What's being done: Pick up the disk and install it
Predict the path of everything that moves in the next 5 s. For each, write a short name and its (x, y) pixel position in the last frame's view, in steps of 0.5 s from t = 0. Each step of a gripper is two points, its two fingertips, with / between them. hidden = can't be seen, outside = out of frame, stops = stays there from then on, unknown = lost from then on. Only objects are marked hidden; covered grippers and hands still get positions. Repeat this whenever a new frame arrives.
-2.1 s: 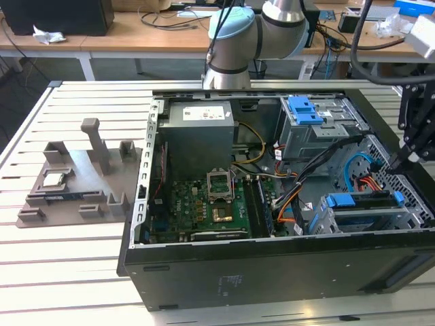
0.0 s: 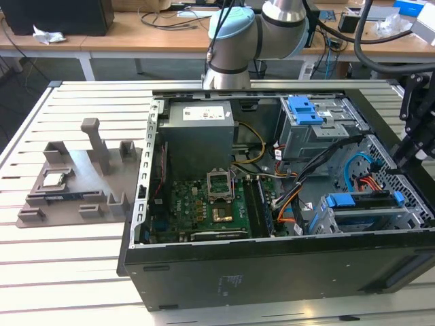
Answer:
blue SATA cable: (360, 168) (360, 168) (360, 168) (360, 168) (360, 168) (360, 169) (360, 170) (360, 174) stops
black robot gripper: (396, 167)/(393, 159) (391, 169)/(386, 158) (386, 170)/(379, 158) (381, 172)/(372, 157) (377, 173)/(370, 162) (374, 174)/(370, 167) (372, 177)/(370, 173) (372, 185)/(370, 180) (372, 191)/(370, 186) (371, 194)/(369, 189) (371, 196)/(369, 191)

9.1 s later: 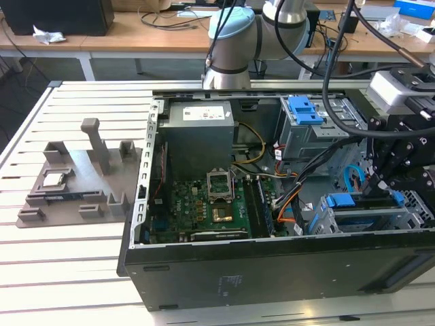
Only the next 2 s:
black robot gripper: (365, 196)/(362, 190) (369, 191)/(366, 185) (374, 186)/(370, 179) (378, 181)/(373, 173) (382, 175)/(377, 168)

